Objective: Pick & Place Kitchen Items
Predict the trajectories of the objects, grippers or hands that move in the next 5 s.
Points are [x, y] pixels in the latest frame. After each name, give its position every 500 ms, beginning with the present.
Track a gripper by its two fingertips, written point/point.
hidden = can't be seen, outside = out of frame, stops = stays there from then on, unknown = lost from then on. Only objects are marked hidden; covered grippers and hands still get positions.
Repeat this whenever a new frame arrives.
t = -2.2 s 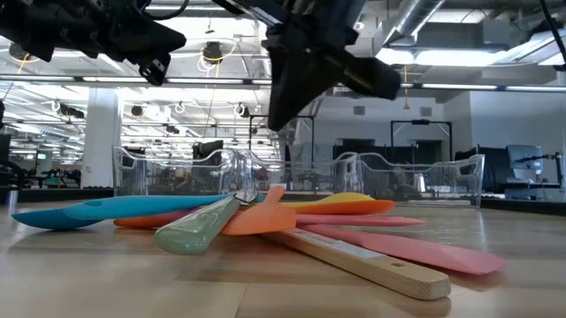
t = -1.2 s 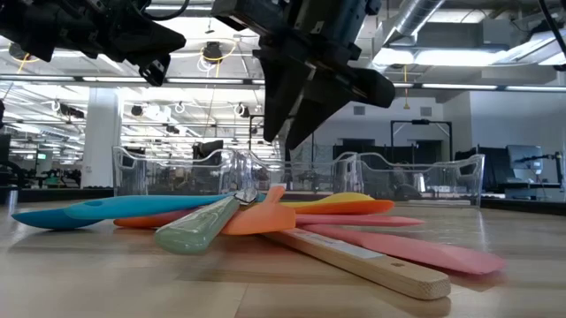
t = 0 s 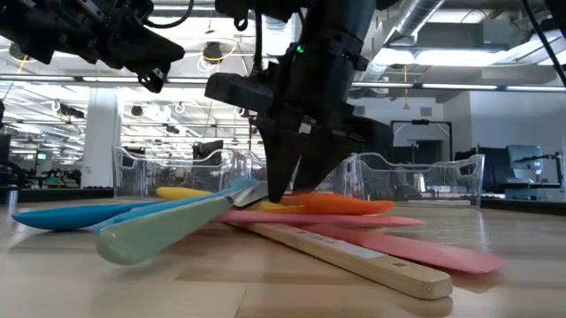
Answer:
orange silicone spatula: [320, 202] [326, 202] [360, 196] [376, 195] stops
robot's right gripper: [275, 204]/[293, 206] [277, 207]/[295, 208] [292, 203]/[293, 203] [300, 206]/[300, 206] [286, 178]/[287, 178] [312, 143]/[322, 147] [357, 125]/[365, 129] [386, 123]/[386, 123] [461, 116]/[461, 116] [494, 111]/[494, 111] [415, 18]/[415, 18]

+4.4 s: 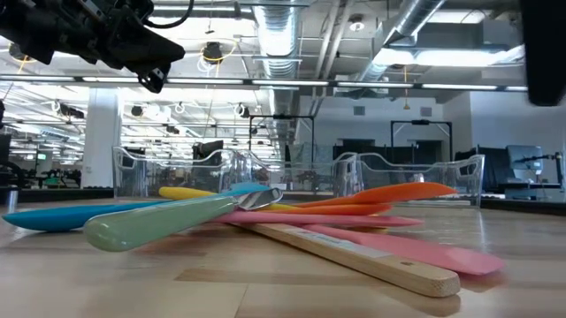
robot's left gripper: [183, 54]/[182, 53] [183, 55]/[183, 54] [183, 54]/[183, 54] [183, 54]/[183, 54] [183, 54]/[183, 54] [183, 55]/[182, 54] [183, 56]/[182, 55] [182, 58]/[181, 57] [179, 67]/[178, 66] stops
robot's right gripper: [523, 111]/[523, 111] [415, 43]/[415, 43] [456, 63]/[456, 63] [478, 101]/[478, 101] [482, 145]/[482, 145] [469, 194]/[469, 194] [491, 198]/[506, 211] [443, 181]/[493, 227] [415, 188]/[446, 223] [394, 194]/[420, 225] [400, 207]/[402, 209]

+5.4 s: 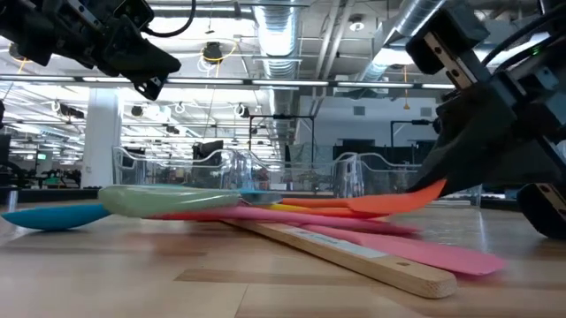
orange silicone spatula: [374, 201] [367, 185] [364, 118] [346, 76] [333, 87] [330, 100] [314, 86] [299, 72] [291, 63] [289, 46] [288, 34]
knife with green handle: [179, 200] [175, 238] [172, 238] stops
turquoise silicone spatula: [186, 195] [177, 213] stops
robot's left gripper: [179, 67]/[178, 66] [179, 67]/[178, 66] [179, 67]/[178, 66] [179, 67]/[178, 66] [179, 67]/[178, 67] [180, 66]/[179, 65] [201, 55]/[201, 54] [220, 63]/[220, 53] [249, 62]/[247, 49] [266, 54]/[263, 42] [257, 33]/[253, 20]
robot's right gripper: [405, 200]/[406, 201] [398, 177]/[398, 177] [397, 101]/[397, 101] [371, 67]/[371, 67] [355, 84]/[355, 84] [351, 96]/[351, 96] [342, 96]/[342, 96] [327, 76]/[327, 76] [317, 62]/[317, 62] [316, 55]/[316, 55] [322, 26]/[322, 26]

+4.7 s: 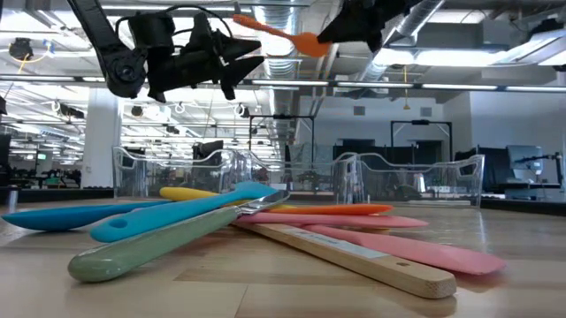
orange silicone spatula: [288, 37] [288, 31] [288, 26] [288, 24] [290, 27] [291, 31] [293, 33] [296, 40] [298, 69] [300, 90] [304, 125]
robot's left gripper: [264, 56]/[261, 43] [255, 21]/[250, 8] [256, 20]/[252, 7] [256, 20]/[252, 7] [255, 19]/[253, 8] [254, 13]/[253, 11] [254, 13]/[254, 12] [259, 10]/[259, 10] [277, 36]/[277, 35] [276, 54]/[276, 53] [284, 95]/[284, 94]
robot's right gripper: [318, 40]/[318, 40] [320, 31]/[320, 31] [318, 30]/[318, 30] [317, 29]/[317, 29] [319, 32]/[319, 32] [320, 35]/[320, 35] [319, 34]/[320, 36] [330, 21]/[332, 27] [352, 32]/[352, 32] [349, 88]/[349, 88] [361, 75]/[361, 75]

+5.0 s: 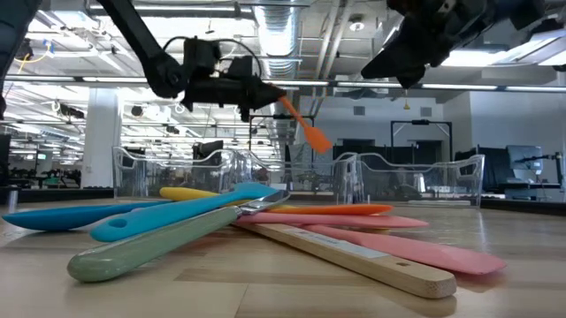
orange silicone spatula: [304, 125] [306, 150] [311, 166] [304, 173] [300, 178] [302, 200] stops
robot's left gripper: [284, 95]/[284, 94] [285, 122]/[285, 122] [291, 132]/[291, 131] [290, 136]/[293, 132] [286, 126]/[294, 120] [278, 80]/[283, 74] [256, 45]/[256, 44] [231, 17]/[231, 17] [224, 7]/[224, 6] outside outside

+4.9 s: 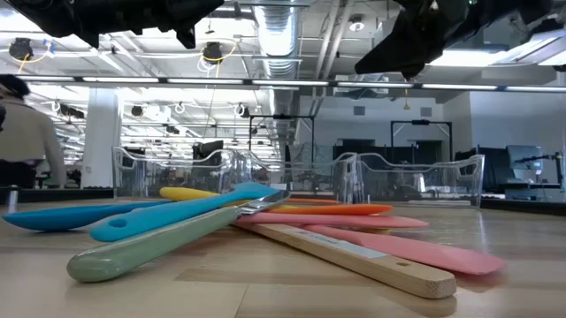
knife with green handle: [170, 238] [170, 238] [170, 238] [170, 238] [170, 238] [170, 238] [170, 238] [170, 238] [170, 236] [169, 229] [164, 220]
robot's right gripper: [354, 70]/[354, 70] [353, 72]/[353, 72] [353, 70]/[353, 70] [343, 7]/[343, 7] [304, 57]/[304, 57] [275, 113]/[275, 113] [254, 138]/[254, 138] [261, 169]/[252, 167] [266, 173]/[254, 170] [262, 209]/[250, 204] [278, 218]/[266, 213]

